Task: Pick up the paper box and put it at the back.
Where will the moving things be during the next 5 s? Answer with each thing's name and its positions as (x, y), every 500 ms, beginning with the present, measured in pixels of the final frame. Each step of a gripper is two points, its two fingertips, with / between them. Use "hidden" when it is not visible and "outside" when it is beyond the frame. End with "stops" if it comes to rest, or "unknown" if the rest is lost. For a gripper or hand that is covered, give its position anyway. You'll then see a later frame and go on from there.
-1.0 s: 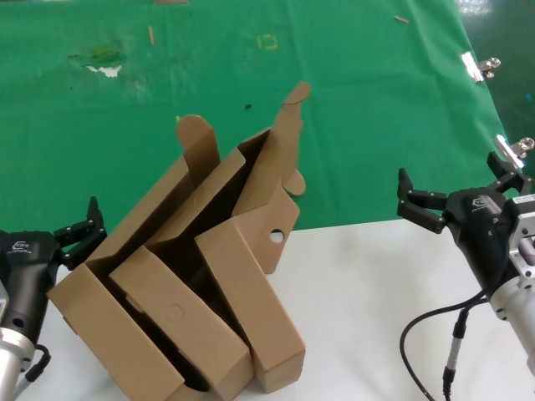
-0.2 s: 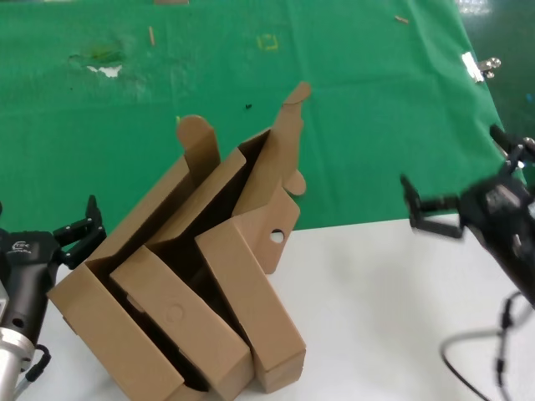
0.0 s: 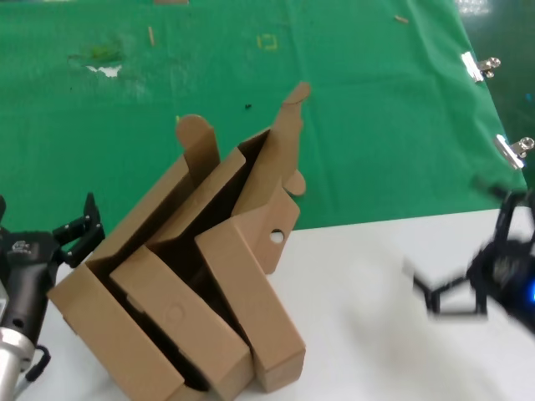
brown cardboard box with open lid: (259, 249) (259, 249) (259, 249) (268, 243) (295, 235) (397, 201) (454, 106) (407, 101) (382, 119) (380, 120) (378, 125)
left gripper: (1, 196)/(90, 193) (18, 188)/(79, 186) (37, 184)/(62, 183) (42, 184)/(56, 183) (47, 184)/(52, 184) stops
right gripper: (406, 264)/(475, 181) (328, 399)/(330, 329) (282, 399)/(291, 333) (281, 391)/(290, 352) (294, 372)/(302, 358) (367, 302)/(370, 295) (440, 198)/(442, 192) (428, 191)/(430, 184) (412, 201)/(413, 194) (397, 203)/(398, 193) (397, 194)/(399, 167)

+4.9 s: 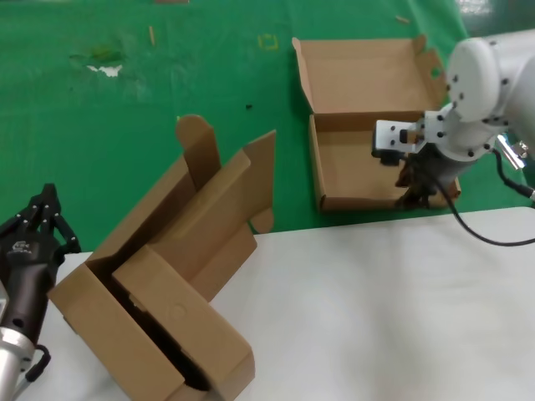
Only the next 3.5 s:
left gripper: (47, 184)/(52, 184) (46, 183)/(52, 183) (45, 184)/(54, 184) (34, 186)/(64, 185) (23, 187)/(73, 186) (14, 190)/(81, 188) (8, 195)/(86, 192) (2, 200)/(91, 196)
right gripper: (395, 204)/(397, 182) (401, 159)/(410, 109) (398, 135)/(422, 57) (370, 136)/(411, 63) (342, 136)/(399, 70) (335, 141)/(405, 84) (361, 152)/(439, 112) (386, 162)/(472, 139)

